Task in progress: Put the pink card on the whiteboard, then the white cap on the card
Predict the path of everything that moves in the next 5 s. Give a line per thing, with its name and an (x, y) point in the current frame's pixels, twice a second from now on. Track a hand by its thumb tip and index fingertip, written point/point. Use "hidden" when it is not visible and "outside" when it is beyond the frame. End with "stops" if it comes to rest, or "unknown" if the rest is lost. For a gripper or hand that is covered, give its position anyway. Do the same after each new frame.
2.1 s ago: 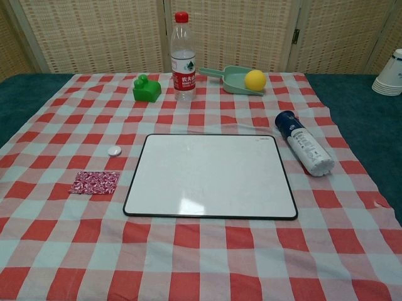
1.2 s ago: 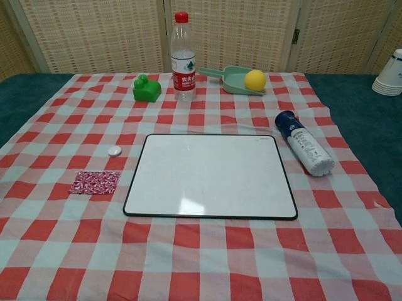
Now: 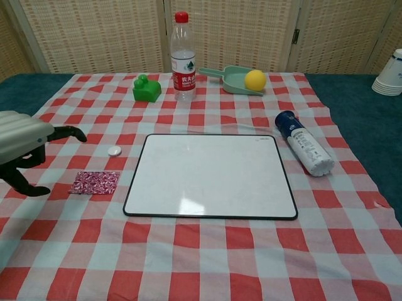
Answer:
pink patterned card: (95, 183) (95, 183) (95, 183) (95, 183) (95, 183) (95, 183) (95, 182) (106, 172) (151, 166) (191, 168) (201, 167)
robot hand: (48, 191)/(85, 140) (68, 192)/(93, 154) (79, 196)/(99, 162) (87, 197)/(104, 166) (89, 199)/(105, 168) (89, 196)/(102, 168) (87, 194)/(99, 169) (98, 184)/(109, 160) (144, 179)/(153, 155) (185, 181)/(192, 156) (177, 171)/(184, 147)

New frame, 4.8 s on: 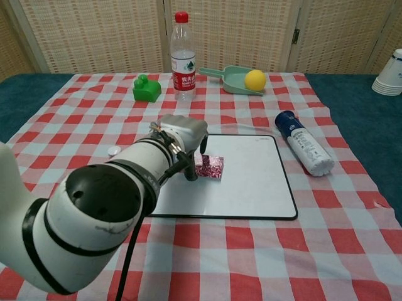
round white cap: (114, 151) hidden (114, 151) (114, 151) (114, 151) (114, 151) (114, 151) (114, 150) (132, 148) (191, 155) (208, 160)
robot hand: (195, 178)/(202, 153) (150, 160)/(158, 138) (104, 152)/(111, 135) (113, 152)/(120, 135) (111, 156)/(118, 139) (111, 158)/(118, 143) (113, 158)/(118, 145) (113, 157)/(117, 145) (131, 155)/(135, 142) (189, 163)/(194, 148) (206, 169)/(212, 154)

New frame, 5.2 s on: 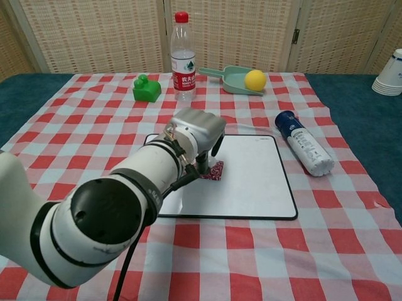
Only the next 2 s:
robot hand: (207, 171)/(213, 156) (202, 168)/(209, 152) (169, 145)/(173, 127) (92, 115)/(94, 93) outside

